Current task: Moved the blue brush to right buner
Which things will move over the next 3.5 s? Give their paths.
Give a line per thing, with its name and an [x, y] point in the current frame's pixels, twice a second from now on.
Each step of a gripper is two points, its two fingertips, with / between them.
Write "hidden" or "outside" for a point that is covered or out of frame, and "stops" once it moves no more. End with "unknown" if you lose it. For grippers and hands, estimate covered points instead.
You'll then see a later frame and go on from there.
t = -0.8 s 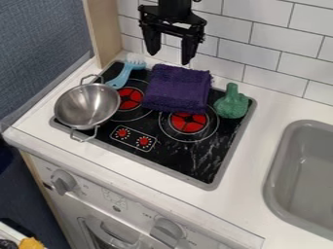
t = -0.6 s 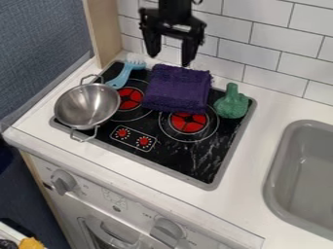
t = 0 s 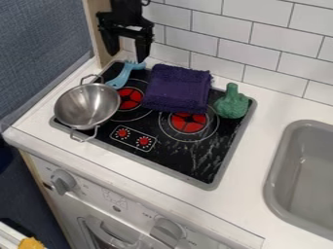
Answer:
blue dish brush: [125, 72] [125, 72] [126, 71] [126, 70] [127, 64] [134, 42] [185, 83] [208, 113]
green toy broccoli: [232, 103] [232, 103] [232, 103] [232, 103] [232, 103] [232, 103] [266, 117] [320, 177]
black robot gripper: [113, 55]/[140, 63] [103, 67]/[130, 75] [106, 73]/[131, 80] [112, 74]/[135, 81] [117, 70]/[135, 75] [126, 49]/[141, 52] [166, 86]/[177, 89] [182, 139]/[188, 140]

